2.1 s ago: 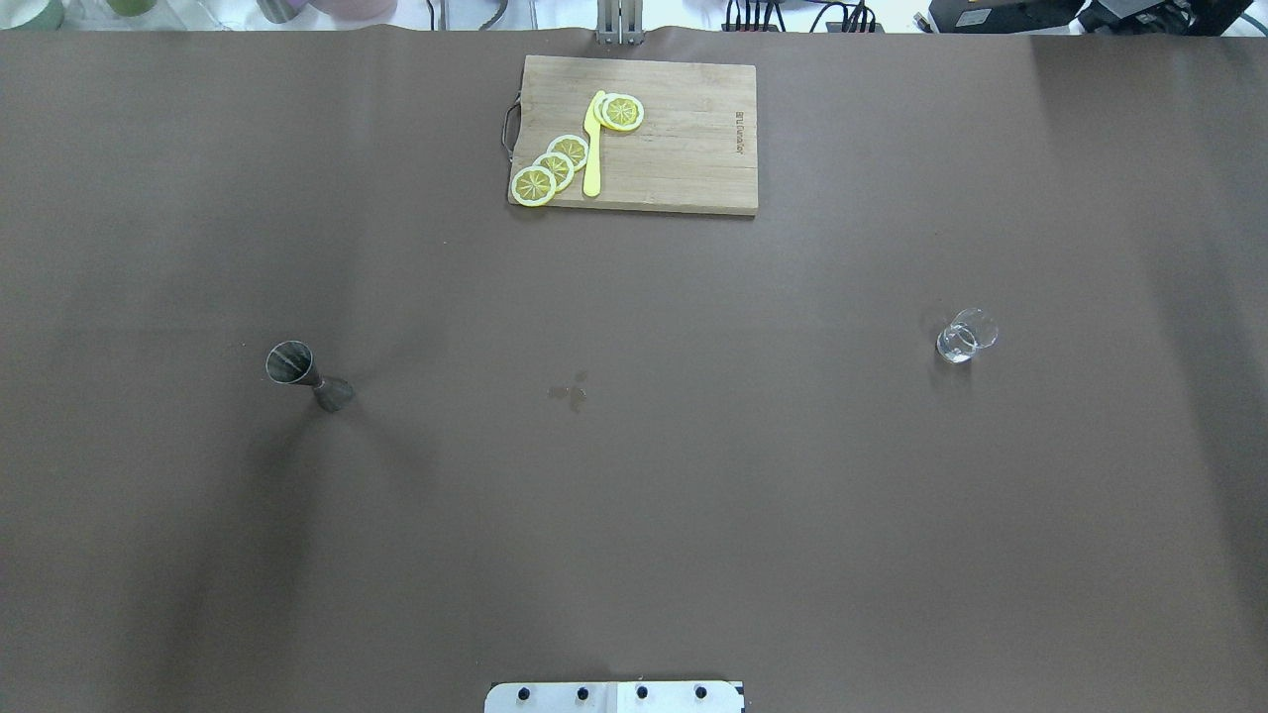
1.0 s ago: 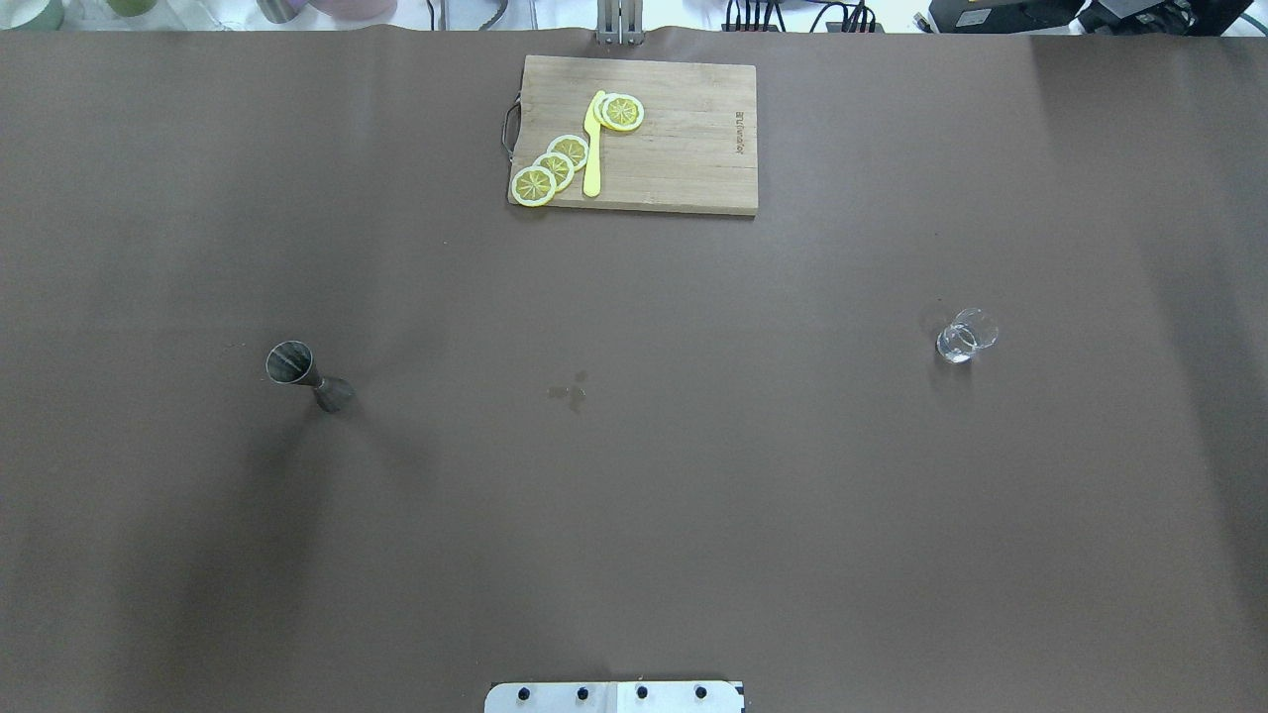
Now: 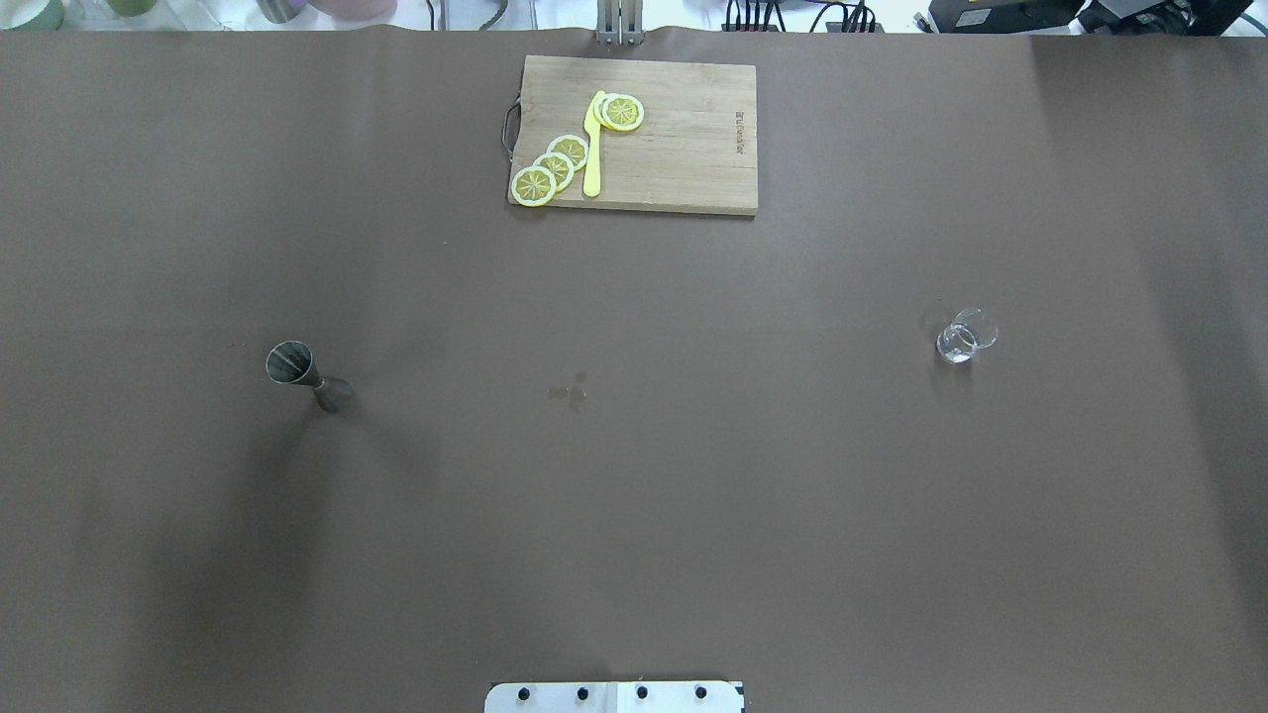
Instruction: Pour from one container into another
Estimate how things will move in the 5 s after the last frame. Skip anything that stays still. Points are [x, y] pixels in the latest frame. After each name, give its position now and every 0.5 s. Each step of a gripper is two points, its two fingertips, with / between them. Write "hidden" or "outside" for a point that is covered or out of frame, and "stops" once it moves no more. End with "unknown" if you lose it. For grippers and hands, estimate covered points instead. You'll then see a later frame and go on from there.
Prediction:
robot's left gripper: outside outside outside/[24, 446] [58, 410]/[95, 471] [117, 413]/[167, 468] [136, 411]/[198, 463] [162, 458]/[229, 508] [183, 472]/[254, 519] [199, 465]/[274, 505] [237, 429]/[312, 458] [267, 387]/[340, 413]
robot's right gripper: outside outside outside outside [1177, 228]/[1242, 203] [1128, 252]/[1188, 222] [1128, 273]/[1178, 228] [1148, 312]/[1175, 249] [1157, 334]/[1164, 261] [1139, 323]/[1142, 270] [1126, 336]/[1125, 264]

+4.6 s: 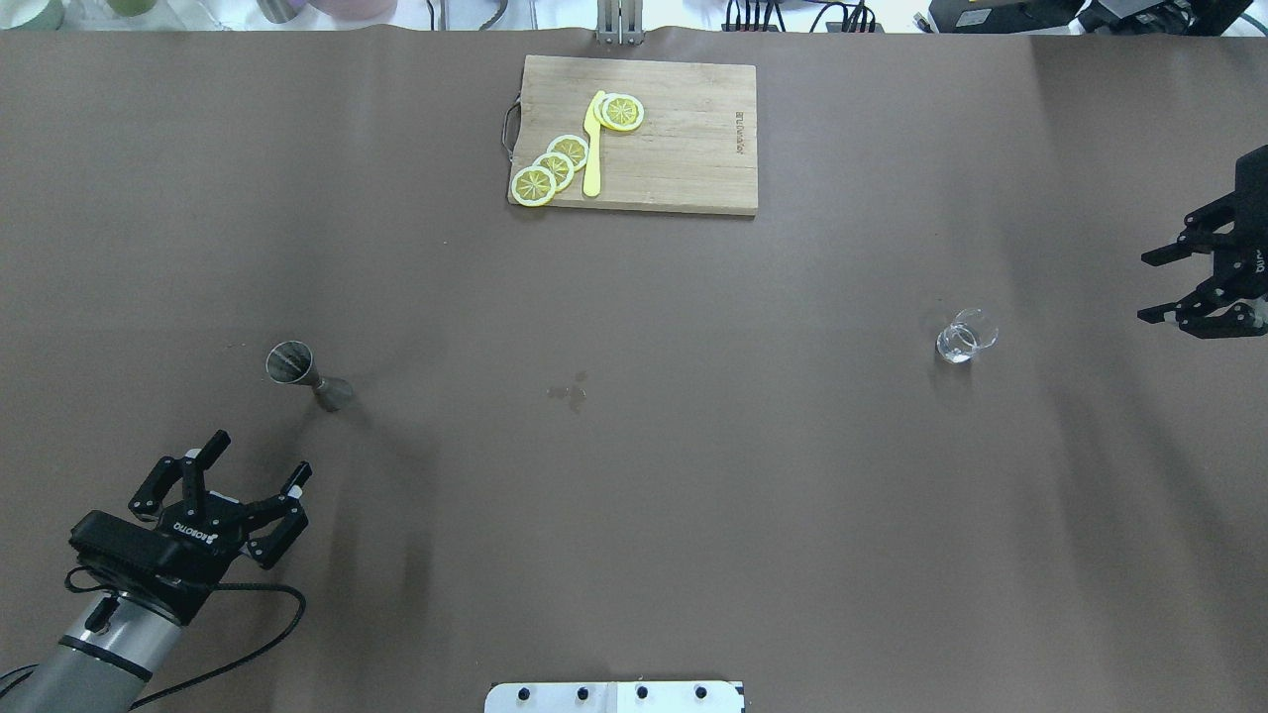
steel jigger: [309, 376] [309, 376] [309, 376] [309, 376] [309, 376] [299, 359] [299, 334] [367, 288] [411, 248] [454, 208] [497, 168]
robot's left gripper: [247, 418]/[322, 446] [267, 386]/[339, 410] [264, 376]/[337, 396] [280, 353]/[352, 368] [290, 343]/[353, 355] [310, 341]/[329, 344] [304, 324]/[320, 327] [369, 276]/[385, 281] [442, 234]/[458, 240] [464, 187]/[479, 196] [499, 166]/[514, 174]
robot's right gripper: [1138, 323]/[1141, 267] [1122, 340]/[1119, 268] [1109, 348]/[1102, 277] [1081, 346]/[1073, 276] [1036, 347]/[1030, 280] [1014, 363]/[1008, 296] [1001, 376]/[994, 310] [990, 385]/[984, 319] [982, 388]/[977, 323] [970, 378]/[966, 313] [965, 372]/[962, 309]

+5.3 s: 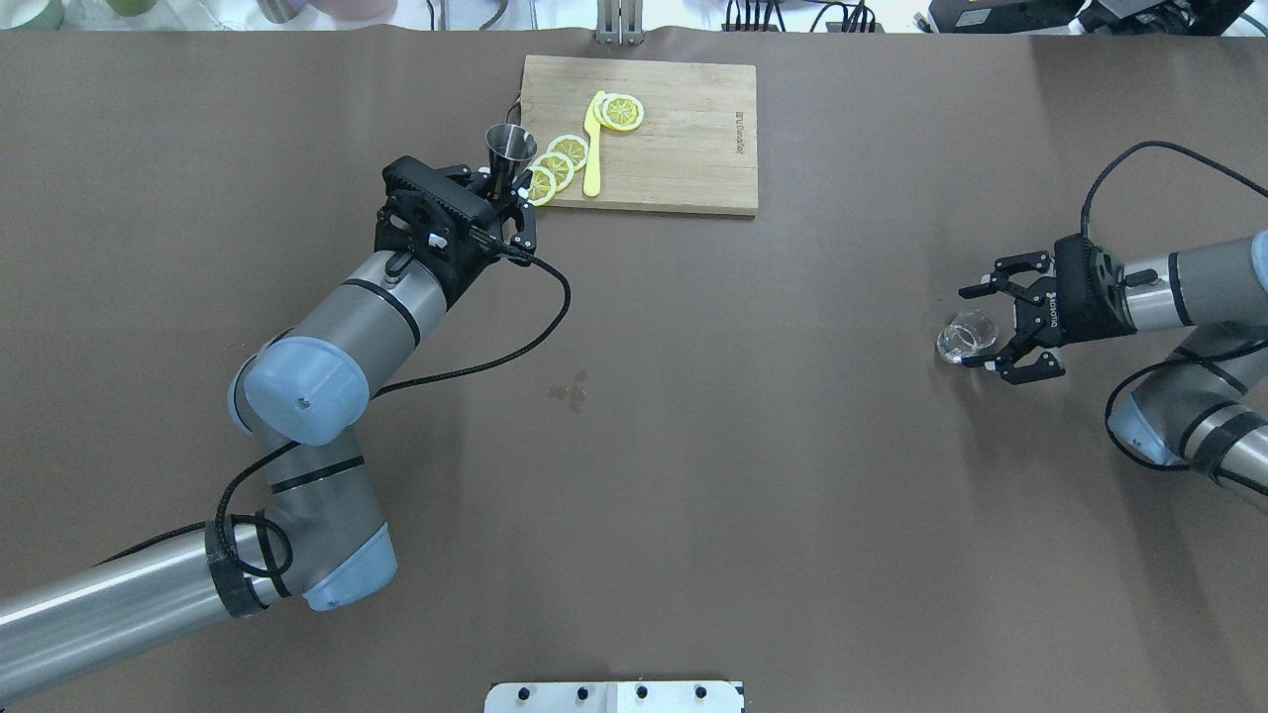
steel jigger: [513, 168] [519, 187] [532, 230] [593, 272] [619, 296] [626, 309] [633, 323] [626, 328] [614, 318] [609, 310] [607, 308]
small clear glass cup: [967, 337] [967, 337] [967, 337] [967, 337] [967, 337] [967, 337] [967, 337] [985, 314] [1005, 274] [966, 196] [902, 196]
robot's left gripper: [516, 167]/[531, 176] [525, 177]/[540, 187] [540, 219]/[554, 228] [608, 274]/[622, 284] [649, 289]/[662, 303] [666, 306]/[679, 319] [656, 324]/[668, 337] [647, 328]/[658, 342] [630, 316]/[641, 329] [623, 304]/[634, 318] [624, 302]/[636, 316]
robot's right gripper: [961, 368]/[958, 305] [962, 369]/[959, 309] [961, 368]/[958, 310] [958, 371]/[955, 315] [955, 374]/[952, 320] [951, 370]/[949, 329] [949, 368]/[947, 334] [966, 349]/[963, 314] [984, 302]/[981, 267] [949, 238]/[948, 204] [897, 212]/[898, 177]

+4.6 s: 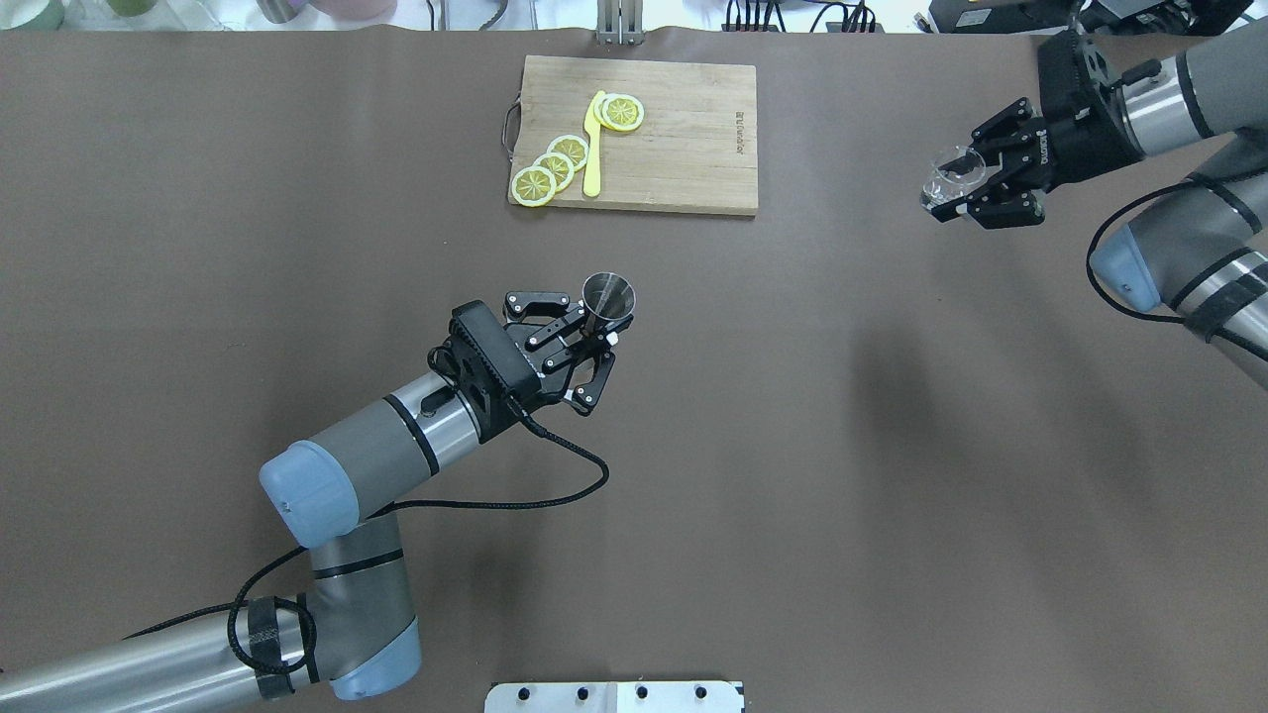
small clear glass cup: [957, 178] [887, 201] [818, 223] [748, 246] [718, 286] [701, 305] [686, 314] [678, 317] [673, 312] [667, 308] [660, 303]
robot's right gripper: [936, 226]/[936, 192] [891, 209]/[893, 174] [840, 236]/[844, 197] [755, 287]/[759, 245] [724, 339]/[727, 294] [705, 359]/[708, 313] [693, 370]/[698, 323] [693, 369]/[699, 322] [687, 365]/[694, 318] stops

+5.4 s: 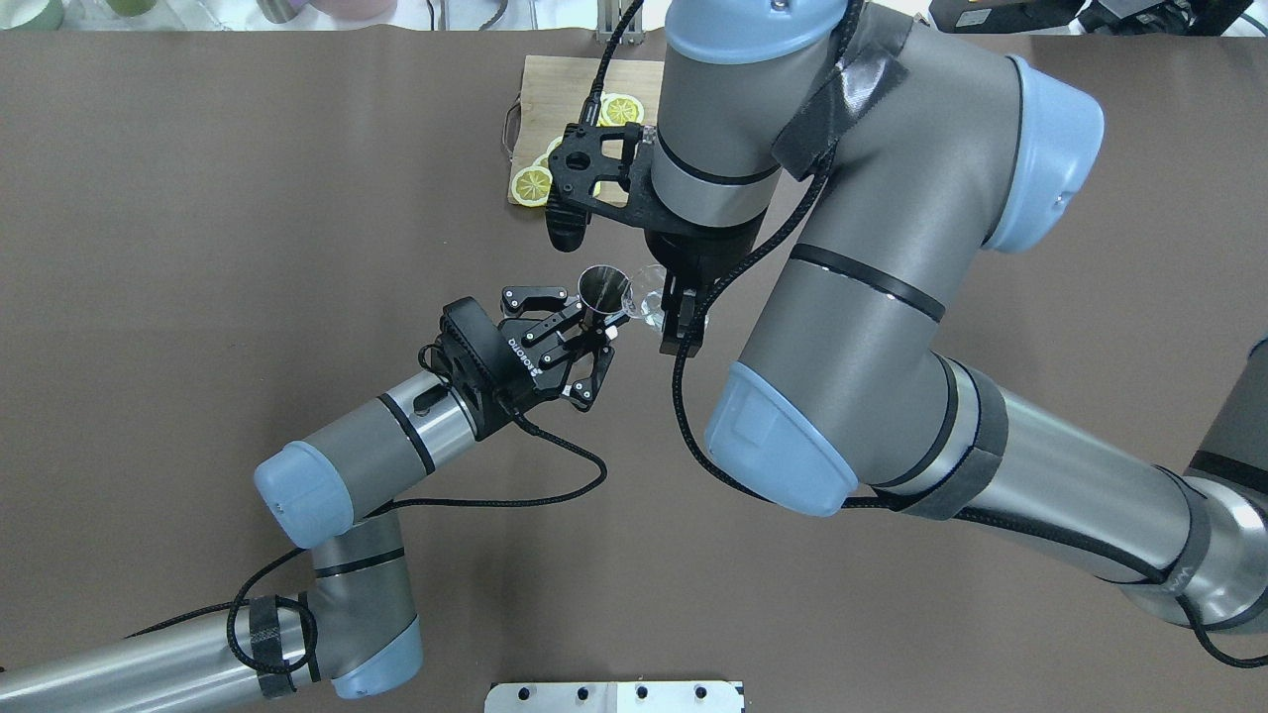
robot's right gripper: [678, 347]/[683, 301] [685, 333]/[688, 287] [672, 322]/[676, 277] [678, 321]/[682, 276] [681, 326]/[685, 281] [679, 335]/[681, 290] [677, 332]/[678, 287] [672, 328]/[672, 284] [669, 324]/[669, 281] [685, 324]/[683, 282] [690, 322]/[687, 280]

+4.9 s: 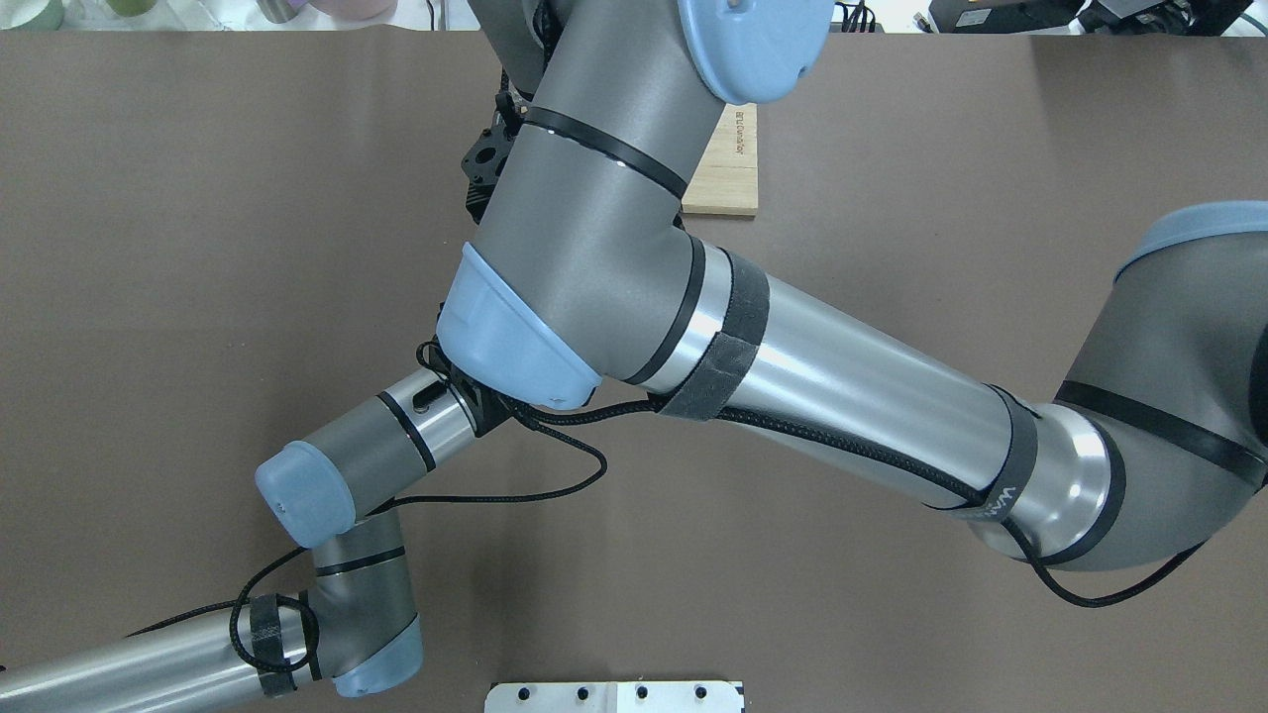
steel jigger: hidden hidden hidden hidden [600, 297] [600, 297] [588, 295] [528, 291] [460, 281] [383, 265] [306, 248]
small clear glass cup: hidden hidden hidden hidden [691, 220] [770, 205] [842, 196] [883, 208] [915, 223] [937, 244] [958, 265]
robot's left gripper: [620, 290]/[632, 304] [619, 289]/[630, 303] [618, 289]/[630, 303] [618, 289]/[630, 303] [618, 289]/[630, 303] [618, 289]/[630, 303] [613, 288]/[625, 301] [558, 286]/[570, 298] [475, 278]/[486, 289] [388, 262]/[401, 271] [322, 241]/[335, 249]
robot's right gripper: [691, 322]/[688, 281] [689, 321]/[685, 280] [688, 309]/[684, 267] [697, 282]/[691, 238] [722, 260]/[715, 213] [800, 247]/[792, 197] [851, 246]/[843, 196] [879, 254]/[875, 206] [907, 264]/[907, 216] [923, 283]/[926, 240] [941, 305]/[945, 266]

